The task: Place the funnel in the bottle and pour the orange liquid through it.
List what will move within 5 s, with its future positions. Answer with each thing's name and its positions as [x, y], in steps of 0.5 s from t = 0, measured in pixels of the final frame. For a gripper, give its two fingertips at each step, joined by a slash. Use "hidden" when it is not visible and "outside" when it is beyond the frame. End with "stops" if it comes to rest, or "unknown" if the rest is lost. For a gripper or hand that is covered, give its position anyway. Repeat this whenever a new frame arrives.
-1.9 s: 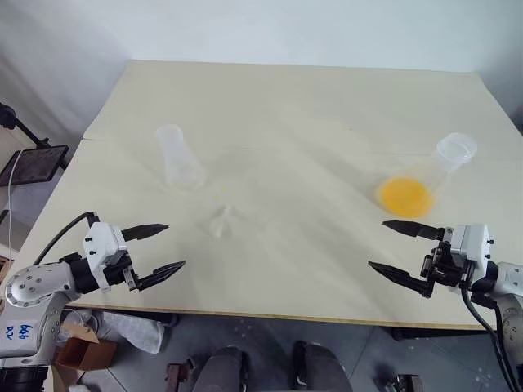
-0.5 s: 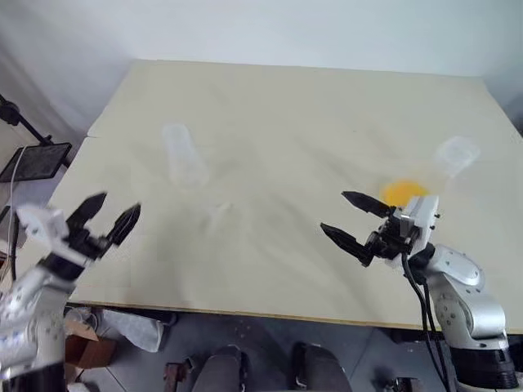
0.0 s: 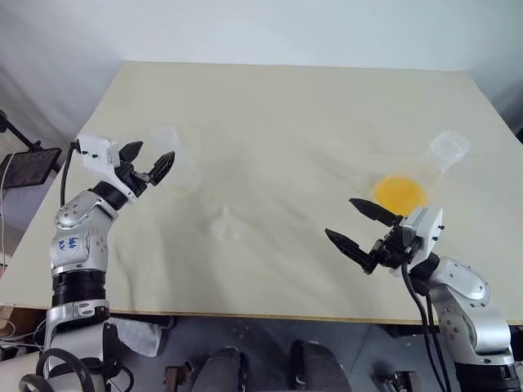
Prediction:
small translucent plastic bottle: [181, 159] [182, 159] [216, 129] [251, 158] [287, 187] [301, 198] stops
clear funnel: [226, 223] [253, 215] [257, 212] hidden hidden hidden [215, 221] [210, 222] [201, 222] [208, 222] [213, 221]
left gripper: [143, 141]/[175, 151] [161, 142]/[187, 148] [199, 117]/[218, 126] [241, 142]/[256, 158] [283, 166]/[294, 191] [263, 158]/[280, 192] [171, 117]/[200, 149] [157, 128]/[180, 165] [166, 169]/[180, 203] [109, 232]/[133, 257] [150, 236]/[175, 262]
right gripper: [349, 199]/[324, 229] [349, 198]/[323, 227] [354, 202]/[327, 230] [377, 216]/[347, 245] [401, 230]/[366, 260] [394, 225]/[361, 257] [366, 211]/[344, 247] [354, 206]/[336, 244] [355, 210]/[336, 248] [332, 218]/[319, 261] [332, 224]/[321, 267]

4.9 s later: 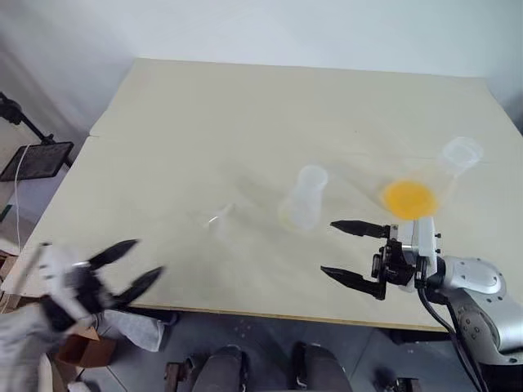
clear funnel: [214, 220] [209, 222] [213, 221] [218, 217] [263, 173] [297, 152] [309, 139] [304, 141] [309, 156] [311, 169] [311, 169]
left gripper: [139, 240]/[164, 267] [193, 220]/[219, 241] [211, 213]/[236, 229] [218, 215]/[225, 220] [254, 170]/[257, 176] [286, 150]/[288, 157] [299, 142]/[300, 149] [296, 139]/[292, 153] [303, 141]/[290, 172] [305, 140]/[288, 184] [261, 164]/[259, 204]
right gripper: [330, 224]/[320, 267] [339, 227]/[326, 268] [341, 225]/[325, 265] [344, 227]/[326, 268] [374, 228]/[347, 263] [399, 229]/[363, 257] [408, 227]/[367, 253] [411, 220]/[368, 246] [414, 209]/[370, 235] [416, 200]/[371, 226] [457, 196]/[410, 211]

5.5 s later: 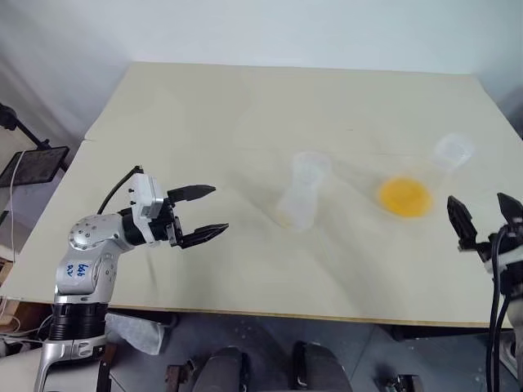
large clear carafe: [426, 177] [429, 176] [430, 174] [400, 156] [377, 141] [381, 124] [381, 114] [378, 107] [378, 101] [379, 100] [388, 100]
left gripper: [217, 189]/[230, 225] [221, 191]/[236, 228] [222, 190]/[237, 228] [223, 190]/[238, 228] [224, 192]/[238, 228] [227, 191]/[242, 228] [229, 189]/[244, 226] [230, 187]/[245, 224] [232, 186]/[248, 222] stops
right gripper: [498, 193]/[449, 196] [472, 159]/[433, 158] [468, 155]/[433, 149] [429, 134]/[393, 136] [383, 116]/[354, 142] [360, 110]/[340, 144] [348, 109]/[335, 147] [339, 110]/[331, 150] [336, 110]/[330, 150] [336, 110]/[331, 150] [346, 108]/[338, 148]

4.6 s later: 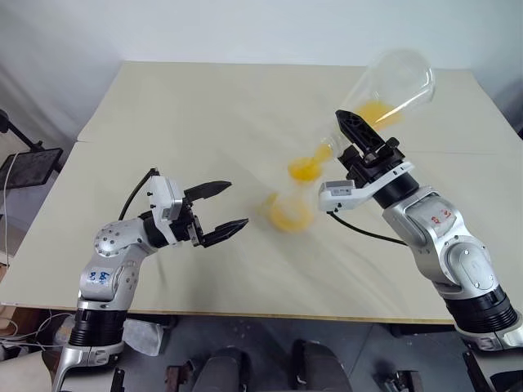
large clear carafe: [379, 100] [391, 100] [389, 99] [386, 98] [384, 95] [381, 94] [379, 92] [378, 92] [381, 109] [413, 152] [425, 166]
left gripper: [232, 183]/[249, 219] [231, 184]/[248, 220] [230, 186]/[247, 221] [226, 187]/[243, 223] [219, 190]/[236, 226] [219, 191]/[237, 227] [220, 191]/[237, 227] [221, 190]/[238, 227] [220, 187]/[237, 223] [218, 185]/[234, 221] [215, 191]/[229, 228]
right gripper: [336, 110]/[331, 150] [348, 107]/[340, 148] [346, 108]/[339, 148] [342, 108]/[336, 148] [338, 107]/[334, 147] [335, 107]/[332, 147] [333, 108]/[331, 148] [332, 108]/[330, 148] [358, 100]/[338, 139] [431, 135]/[397, 143] [458, 157]/[422, 163]

